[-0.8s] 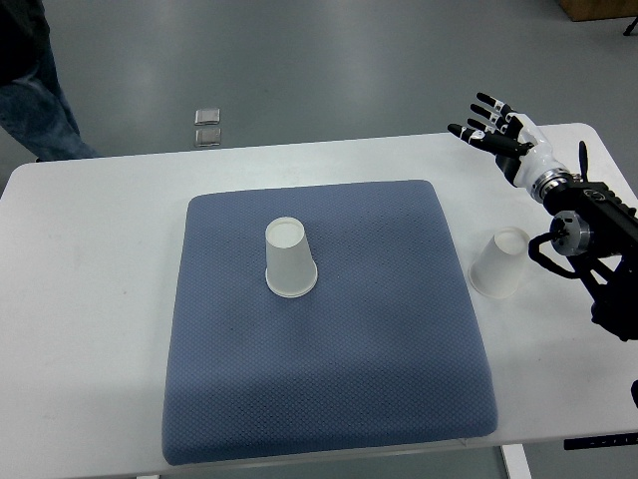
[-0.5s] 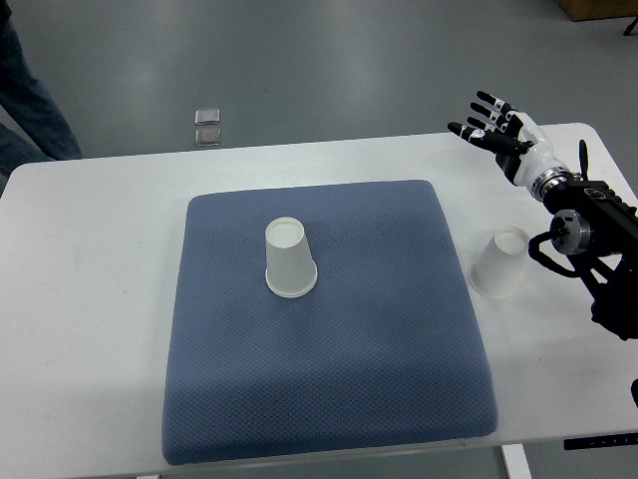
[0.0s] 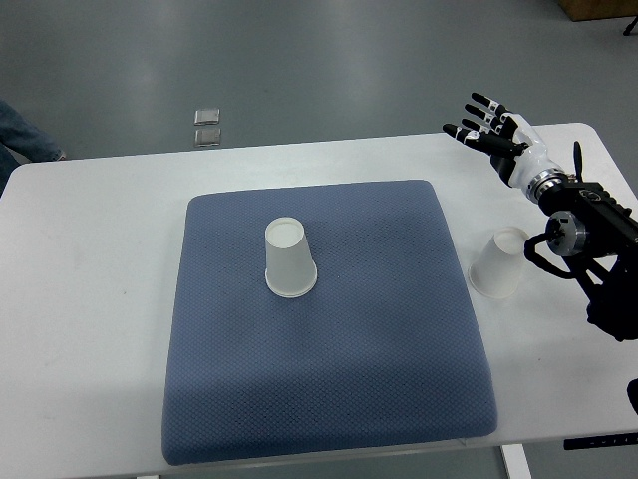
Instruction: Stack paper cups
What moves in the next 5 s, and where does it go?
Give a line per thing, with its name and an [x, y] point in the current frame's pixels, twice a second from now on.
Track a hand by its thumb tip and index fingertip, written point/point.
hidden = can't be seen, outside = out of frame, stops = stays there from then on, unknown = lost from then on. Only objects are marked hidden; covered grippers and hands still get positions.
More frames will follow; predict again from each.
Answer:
white paper cup: [499, 262] [499, 262] [499, 262] [499, 262] [499, 262] [499, 262] [499, 262] [499, 262] [494, 238] [476, 192] [394, 145]
white and black robot hand: [444, 128]/[473, 96] [454, 122]/[483, 88] [468, 127]/[492, 85] [501, 185]/[492, 117] [529, 247]/[492, 184] [531, 264]/[489, 206] [528, 270]/[485, 214] [525, 269]/[486, 224] [517, 240]/[483, 204] [500, 190]/[469, 160] [421, 138]/[379, 110]

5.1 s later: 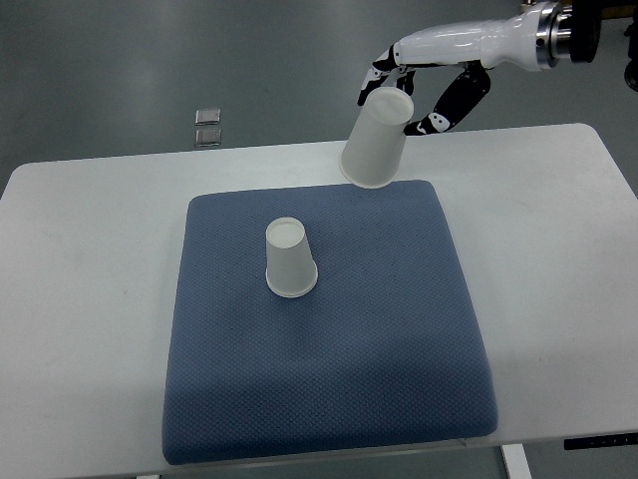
white paper cup: [377, 139] [305, 161] [261, 190] [267, 213] [277, 220] [285, 224] [290, 232] [290, 248] [290, 254] stops
white and black robot hand: [405, 131]/[360, 103] [331, 151]/[282, 127] [284, 178]/[233, 157] [285, 201]/[237, 184] [293, 208]/[247, 192] [301, 212]/[255, 195] [310, 205]/[264, 184] [323, 185]/[274, 149] [363, 161]/[333, 123] [421, 137]/[423, 103] [463, 119]/[493, 90]

